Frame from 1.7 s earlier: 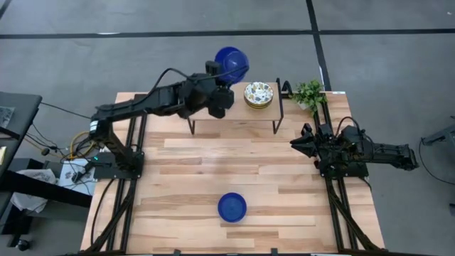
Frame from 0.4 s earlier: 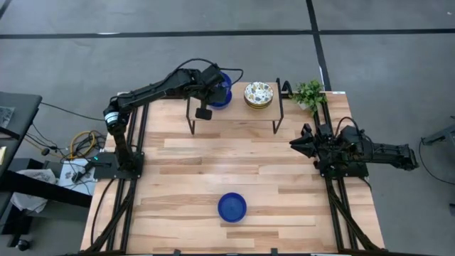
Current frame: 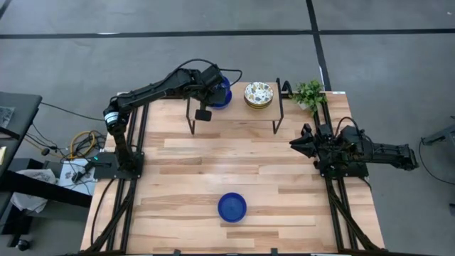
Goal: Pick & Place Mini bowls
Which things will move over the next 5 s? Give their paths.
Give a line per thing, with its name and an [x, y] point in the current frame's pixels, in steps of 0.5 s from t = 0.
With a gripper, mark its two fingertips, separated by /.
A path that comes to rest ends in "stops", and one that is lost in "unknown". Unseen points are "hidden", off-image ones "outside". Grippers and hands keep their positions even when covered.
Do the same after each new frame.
robot's left gripper: [215, 101]/[215, 101] [215, 103]/[215, 103] [215, 104]/[215, 104] [216, 105]/[216, 105] [216, 105]/[216, 105] [216, 106]/[216, 106] [216, 105]/[216, 106] [216, 101]/[215, 106] [216, 96]/[215, 102] [220, 116]/[219, 121] [214, 167]/[211, 172]

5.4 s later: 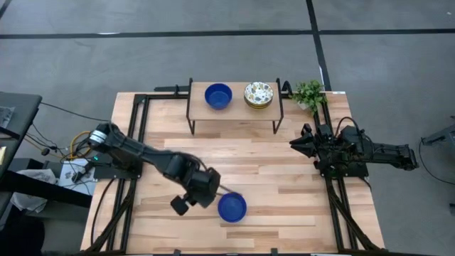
blue mini bowl: [232, 207] [232, 207] [232, 207] [232, 205] [231, 203] [232, 199] [232, 178] [224, 137] [214, 104] [213, 90] [214, 83]
robot's left gripper: [206, 197]/[202, 201] [219, 212]/[215, 215] [220, 214]/[215, 217] [222, 211]/[218, 214] [223, 211]/[218, 214] [221, 212]/[221, 212] [228, 197]/[228, 197] [222, 152]/[222, 152] [219, 119]/[219, 119] [219, 101]/[219, 101] [226, 99]/[226, 99]

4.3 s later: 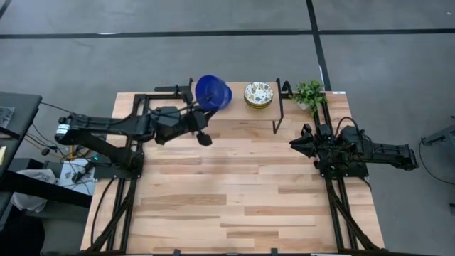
blue mini bowl: [212, 92] [214, 86] [215, 79] [215, 73] [217, 83] [218, 89] [218, 90] [218, 91] [218, 92] stops
robot's left gripper: [218, 108]/[218, 108] [225, 100]/[225, 100] [226, 99]/[226, 99] [222, 87]/[222, 87] [224, 95]/[224, 95] [221, 100]/[221, 101] [221, 102]/[221, 102] stops

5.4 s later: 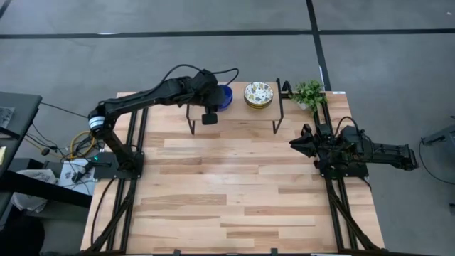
robot's left gripper: [221, 99]/[222, 105] [223, 93]/[223, 101] [226, 98]/[227, 105] [225, 94]/[225, 101] [224, 91]/[225, 98] [213, 100]/[214, 108] [190, 110]/[192, 117] [193, 133]/[193, 140] [179, 133]/[178, 139] [175, 142]/[173, 148] [179, 147]/[178, 153]

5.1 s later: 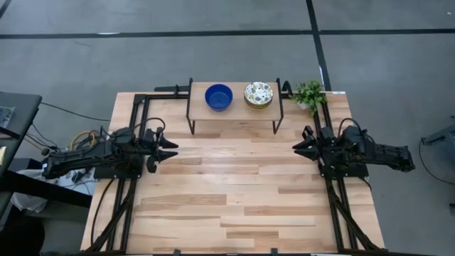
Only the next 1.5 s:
robot's right gripper: [294, 151]/[293, 148] [293, 157]/[291, 154] [293, 155]/[292, 152] [290, 159]/[288, 157]

